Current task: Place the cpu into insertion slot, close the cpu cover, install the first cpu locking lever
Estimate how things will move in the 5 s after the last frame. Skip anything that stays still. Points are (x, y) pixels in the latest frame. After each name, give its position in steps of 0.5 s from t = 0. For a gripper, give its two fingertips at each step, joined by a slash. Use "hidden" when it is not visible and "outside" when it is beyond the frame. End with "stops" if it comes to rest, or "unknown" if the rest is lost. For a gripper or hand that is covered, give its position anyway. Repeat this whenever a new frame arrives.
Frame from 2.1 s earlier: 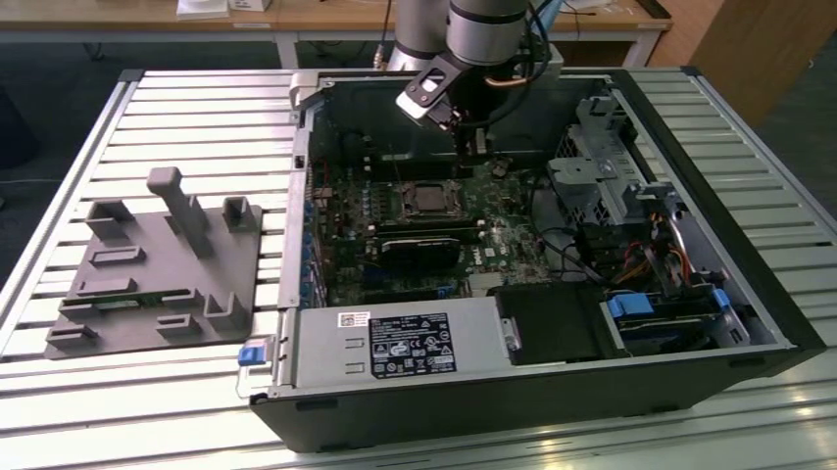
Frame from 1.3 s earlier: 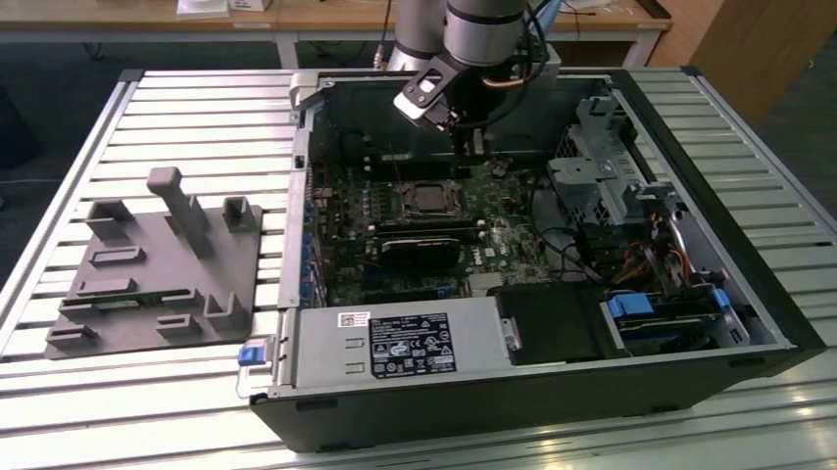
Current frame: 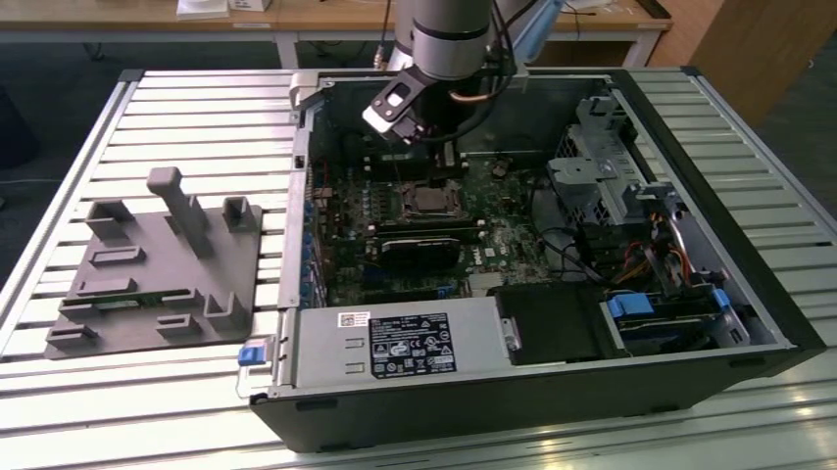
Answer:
gripper: (436, 192)/(436, 192) (429, 196)/(429, 195) (426, 199)/(426, 199) (422, 202)/(422, 202) (420, 204)/(420, 203) (418, 205)/(418, 204) (417, 206)/(417, 205) (417, 205)/(417, 205) (418, 199)/(418, 199) (420, 198)/(420, 198) (424, 198)/(424, 198)

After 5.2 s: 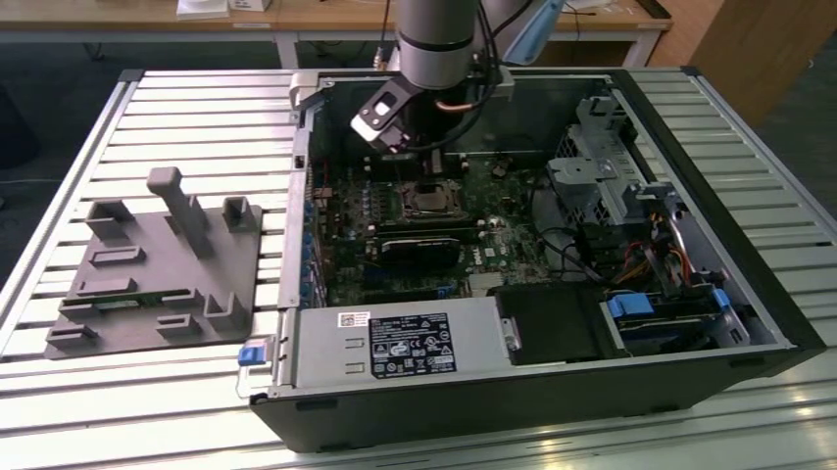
gripper: (426, 198)/(425, 197) (427, 198)/(427, 197) (427, 196)/(427, 196) (428, 193)/(428, 193) (428, 188)/(428, 188) (429, 185)/(429, 185) (429, 183)/(429, 182) (429, 180)/(429, 180) (429, 177)/(429, 177) stops

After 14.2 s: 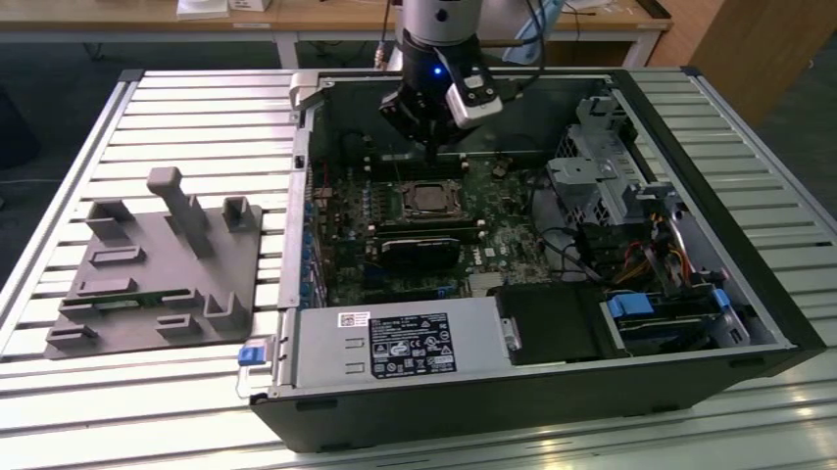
gripper: (429, 170)/(429, 170) (428, 170)/(428, 170) (428, 170)/(428, 170) (428, 170)/(427, 170) (427, 170)/(427, 170) (424, 170)/(423, 170) (418, 170)/(418, 170) (407, 171)/(406, 171) (398, 171)/(397, 171) (391, 170)/(391, 170) (386, 169)/(386, 169)

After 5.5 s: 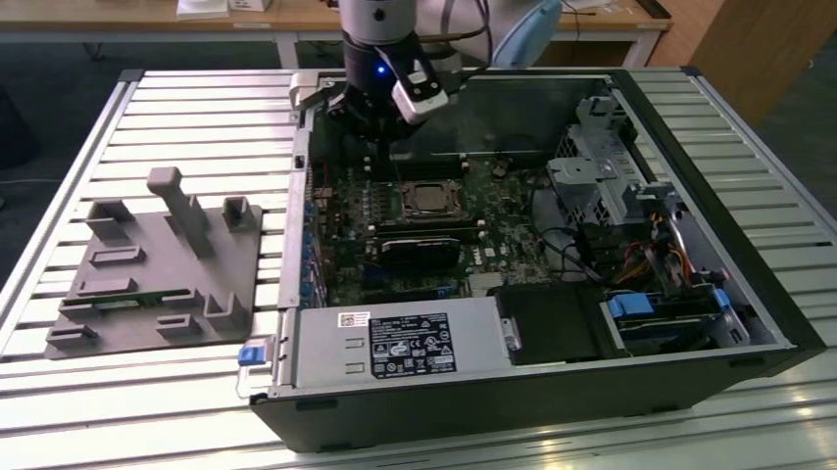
thin metal CPU locking lever: (395, 163) (395, 163) (396, 163) (396, 163) (400, 162) (411, 167) (418, 171) stops
gripper: (384, 168)/(383, 168) (383, 165)/(382, 165) (382, 163)/(382, 163) (385, 161)/(384, 161) (395, 160)/(394, 160) (408, 159)/(408, 159) (410, 158)/(410, 158) (409, 154)/(409, 154) (411, 157)/(410, 157) (415, 160)/(415, 160) (420, 164)/(420, 164)

